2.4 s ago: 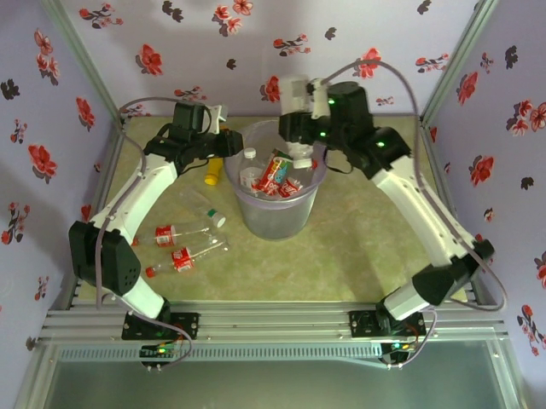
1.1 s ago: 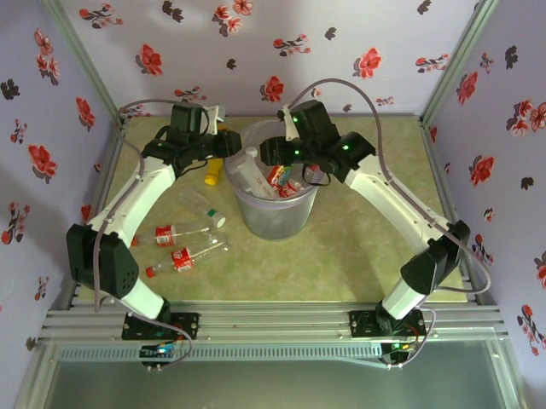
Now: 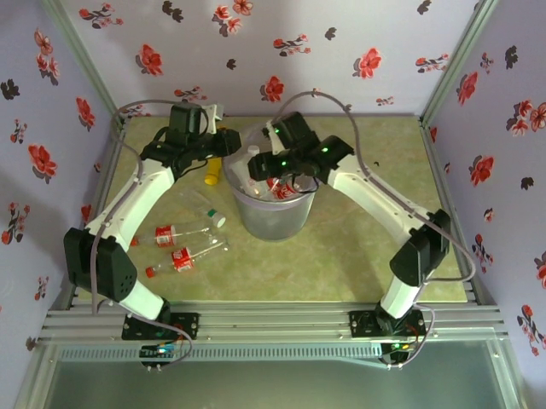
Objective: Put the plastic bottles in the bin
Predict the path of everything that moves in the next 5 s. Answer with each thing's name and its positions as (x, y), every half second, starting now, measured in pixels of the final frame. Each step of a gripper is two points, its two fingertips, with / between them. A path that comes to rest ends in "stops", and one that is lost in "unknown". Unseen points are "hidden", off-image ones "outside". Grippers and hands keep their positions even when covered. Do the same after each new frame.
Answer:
yellow bottle: (218, 155) (218, 155) (218, 155) (218, 155) (218, 155) (218, 155) (218, 155) (218, 155) (218, 155) (217, 152) (222, 139)
robot's left gripper: (235, 141)/(241, 140) (238, 140)/(243, 139) (241, 138)/(247, 137) (242, 138)/(251, 136) (237, 135)/(261, 131) (215, 119)/(243, 116) (182, 139)/(210, 133) (193, 144)/(219, 139) (205, 155)/(227, 153) (210, 155)/(223, 154) (206, 140)/(219, 138)
robot's right gripper: (254, 170)/(274, 166) (331, 136)/(356, 139) (325, 150)/(339, 154) (319, 158)/(327, 160) (322, 158)/(327, 159) (326, 160)/(329, 161) (324, 160)/(332, 162) stops

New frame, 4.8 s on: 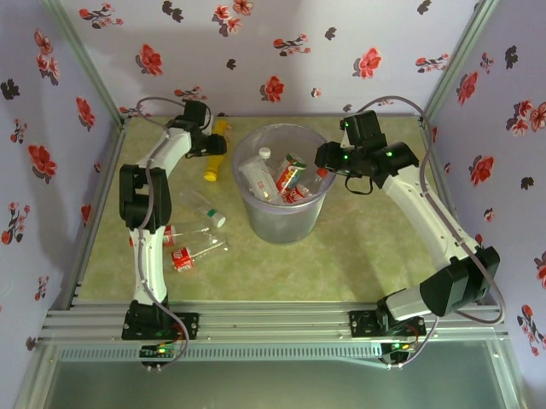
yellow bottle: (217, 150) (229, 123) (242, 97) (255, 104) (270, 134) (285, 164) (289, 177) (287, 178) (284, 178) stops
robot's left gripper: (209, 151)/(222, 150) (199, 130)/(213, 128) (193, 78)/(210, 79) (271, 128)/(285, 129) (288, 160)/(300, 160) (284, 167)/(308, 173) (288, 140)/(305, 145) (282, 141)/(302, 146) (196, 119)/(228, 118) (170, 213)/(194, 196) (178, 214)/(199, 198)

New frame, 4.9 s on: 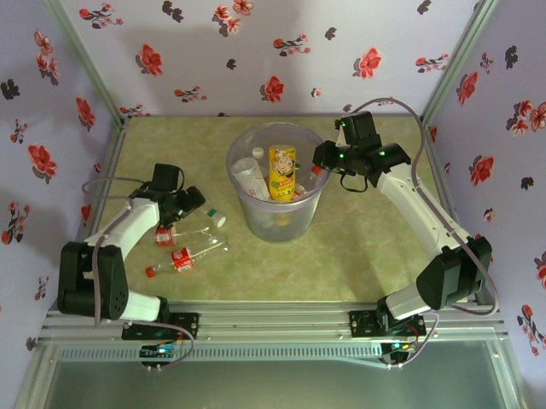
cola bottle with red cap: (174, 234) (174, 239) (174, 245) (173, 249) stops
cola bottle with red cap: (189, 256) (191, 263) (193, 270) stops
robot's left gripper: (177, 218)/(198, 201) (183, 210)/(201, 195) (183, 203)/(199, 191) (167, 183)/(192, 166) (180, 206)/(208, 198) (187, 206)/(214, 202) (190, 195)/(209, 191) (186, 137)/(203, 134) (247, 107)/(259, 106) (176, 140)/(204, 135) (178, 189)/(207, 182)

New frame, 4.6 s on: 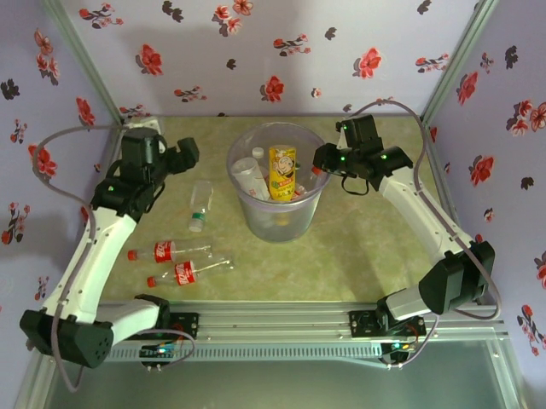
clear bottle with green label: (200, 205) (200, 205) (200, 204) (207, 166) (220, 131) (251, 147) (282, 163) (307, 177) stops
robot's left gripper: (161, 152)/(190, 144) (181, 192)/(209, 187) (191, 199)/(212, 197) (190, 166)/(207, 164) (213, 103)/(231, 102) (290, 125)/(307, 127) (294, 140)/(311, 143) (291, 140)/(320, 148) (229, 129)/(261, 131) (154, 224)/(184, 206) (157, 259)/(175, 232)
robot's right gripper: (317, 159)/(325, 162) (317, 160)/(326, 163) (317, 160)/(326, 162) (318, 159)/(327, 162) (319, 161)/(327, 163) (319, 161)/(328, 164) (332, 142)/(348, 148) (333, 141)/(348, 147) (327, 145)/(341, 150) (322, 150)/(336, 154) (319, 149)/(333, 153)

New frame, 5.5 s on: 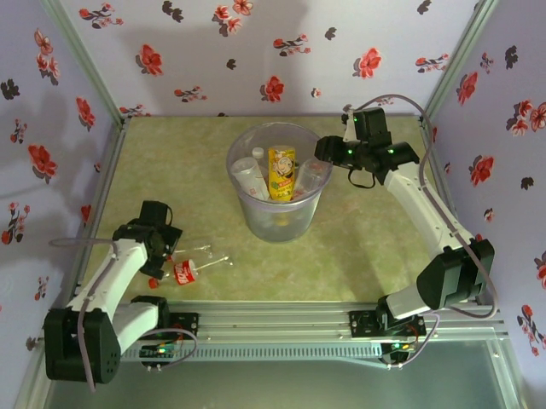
cola bottle with red cap: (173, 250) (172, 251) (170, 207) (168, 152) (194, 109) (242, 98) (259, 110) (268, 123) (272, 131) stops
cola bottle with red cap: (193, 271) (201, 275) (204, 277) (206, 279) (205, 278) (202, 272) stops
robot's left gripper: (161, 267)/(173, 239) (166, 266)/(175, 240) (167, 259)/(172, 242) (150, 184)/(156, 166) (191, 97)/(206, 88) (243, 92)/(261, 94) (252, 96)/(270, 100) (254, 110)/(285, 119) (257, 91)/(281, 98) (276, 106)/(288, 109) (274, 108)/(289, 111)

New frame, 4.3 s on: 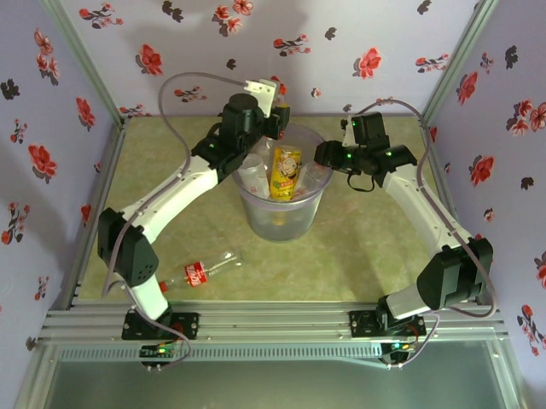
cola bottle with red cap: (202, 270) (202, 270) (202, 269) (202, 270) (202, 270) (202, 271) (202, 273) (202, 274) (195, 263) (190, 236) (187, 184)
robot's left gripper: (270, 101)/(285, 106) (277, 109)/(287, 111) (262, 102)/(293, 114) (196, 145)/(232, 161) (182, 226)/(216, 231) (190, 259)/(222, 262) (196, 262)/(227, 270) (190, 260)/(221, 265) (187, 250)/(205, 249) (182, 220)/(199, 217) (172, 166)/(187, 162)
robot's right gripper: (318, 156)/(332, 160) (317, 156)/(331, 160) (317, 156)/(331, 160) (317, 155)/(331, 159) (315, 152)/(329, 155) (314, 150)/(328, 154) (314, 150)/(328, 154) (314, 150)/(328, 154) (314, 150)/(328, 154) (311, 149)/(327, 154) (317, 135)/(333, 141)

